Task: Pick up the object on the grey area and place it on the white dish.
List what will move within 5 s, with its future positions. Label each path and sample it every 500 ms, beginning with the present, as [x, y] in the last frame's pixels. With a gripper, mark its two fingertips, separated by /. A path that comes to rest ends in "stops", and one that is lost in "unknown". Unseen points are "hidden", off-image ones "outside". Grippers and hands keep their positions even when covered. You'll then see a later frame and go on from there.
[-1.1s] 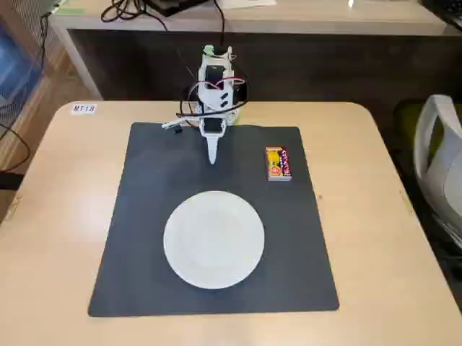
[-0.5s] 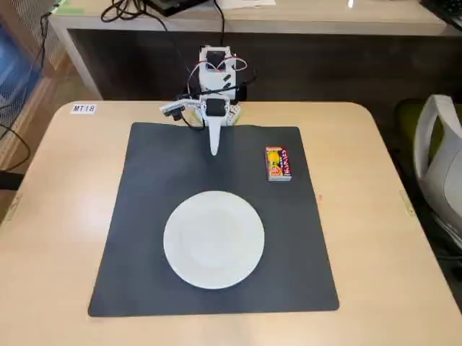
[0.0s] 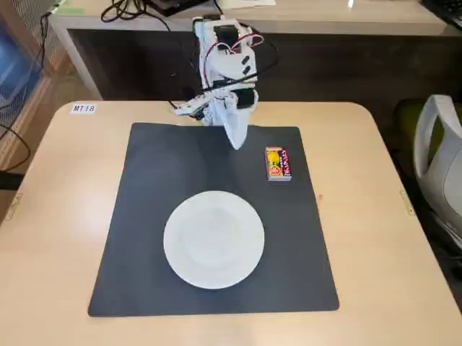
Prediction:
colorful candy box: [278, 164] [278, 164] [278, 164] [278, 164] [278, 164] [273, 171] [259, 191] [234, 211] [221, 227] [221, 232] [222, 232]
gripper: [239, 148]/[239, 148] [269, 152]/[269, 152] [275, 153]/[281, 153] [270, 153]/[293, 154] [265, 156]/[286, 158] [269, 164]/[283, 165] [261, 186]/[275, 190] [229, 203]/[238, 212] [222, 222]/[228, 233] [220, 217]/[229, 247] [212, 207]/[212, 210]

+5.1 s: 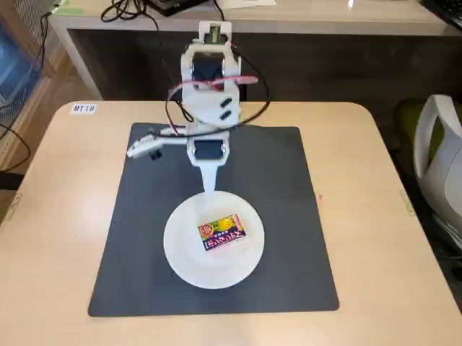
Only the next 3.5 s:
gripper: [210, 197]/[210, 198] [206, 132]/[206, 132] [210, 157]/[210, 157] [211, 164]/[211, 164] stops

